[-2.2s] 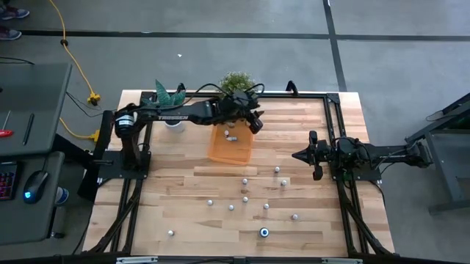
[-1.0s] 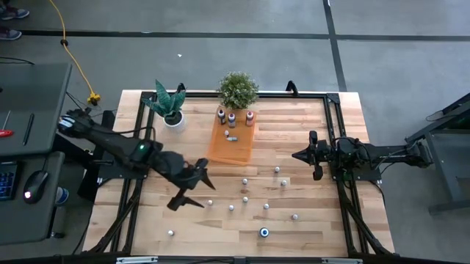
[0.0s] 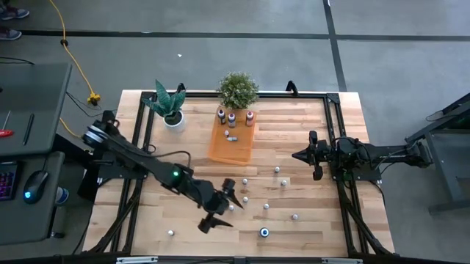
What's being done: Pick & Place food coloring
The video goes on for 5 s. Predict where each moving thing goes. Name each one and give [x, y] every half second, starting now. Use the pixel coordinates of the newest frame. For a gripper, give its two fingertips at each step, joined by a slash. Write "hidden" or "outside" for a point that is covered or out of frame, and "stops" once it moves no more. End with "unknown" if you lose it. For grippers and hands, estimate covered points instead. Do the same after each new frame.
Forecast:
robot's left gripper: [243, 209]/[233, 227] [258, 219]/[250, 236] [261, 219]/[253, 235] [263, 217]/[254, 233] [268, 221]/[259, 236] [267, 227]/[257, 242] [271, 230]/[262, 245] [272, 228]/[262, 244] stops

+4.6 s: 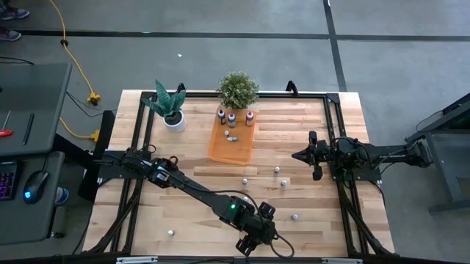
robot's left gripper: [270, 227]/[261, 243] [270, 230]/[264, 240] [269, 231]/[265, 239] [267, 232]/[264, 237] [268, 230]/[265, 235] [268, 225]/[265, 230] [262, 212]/[260, 217] [253, 190]/[251, 196] [248, 166]/[247, 172] [239, 145]/[241, 150] [237, 135]/[240, 138]

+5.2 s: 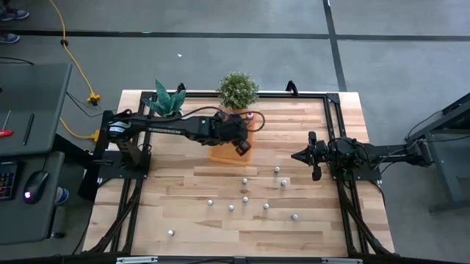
robot's left gripper: [239, 129]/[242, 133] [240, 123]/[243, 126] [241, 117]/[244, 120] [241, 115]/[244, 118] [241, 117]/[244, 120] [240, 116]/[243, 119] [239, 114]/[244, 120] [239, 112]/[245, 119] [241, 108]/[248, 116] [239, 93]/[247, 103] [218, 122]/[220, 136]

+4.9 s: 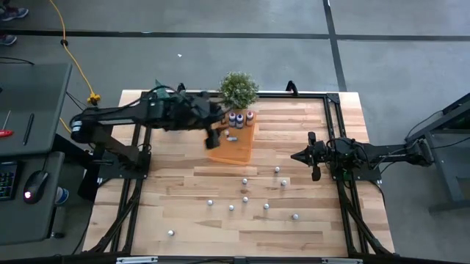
robot's left gripper: [225, 112]/[229, 126] [197, 157]/[195, 170] [177, 183]/[174, 196] [170, 210]/[161, 221] [175, 224]/[166, 236] [176, 226]/[167, 238] [174, 226]/[167, 238] stops

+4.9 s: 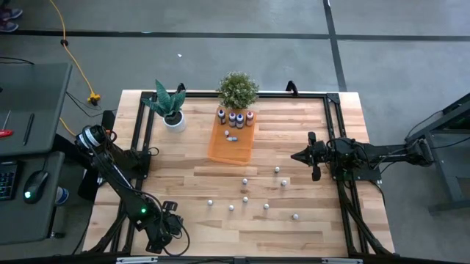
small white-capped food coloring vial: hidden hidden hidden hidden [177, 230] [190, 211] [208, 182] [223, 183] [237, 175] hidden hidden
robot's left gripper: [173, 229]/[170, 237] [172, 231]/[170, 235] [172, 233]/[171, 234] [173, 229]/[172, 231] [175, 229]/[174, 230] [188, 211]/[187, 212] [205, 182]/[204, 183] [220, 183]/[219, 184] [242, 153]/[241, 155] [236, 130]/[236, 131] [242, 131]/[242, 132]

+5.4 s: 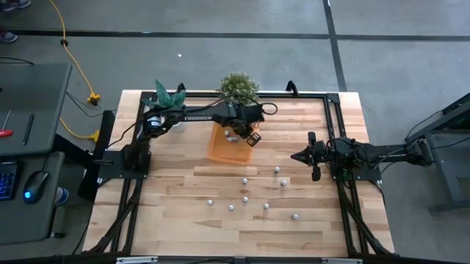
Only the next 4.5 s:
robot's left gripper: [245, 131]/[246, 132] [243, 133]/[244, 135] [243, 133]/[244, 134] [240, 134]/[241, 135] [241, 136]/[244, 140] [241, 135]/[245, 140] [243, 131]/[248, 139] [245, 125]/[250, 133] [246, 128]/[249, 138] [255, 153]/[254, 165]

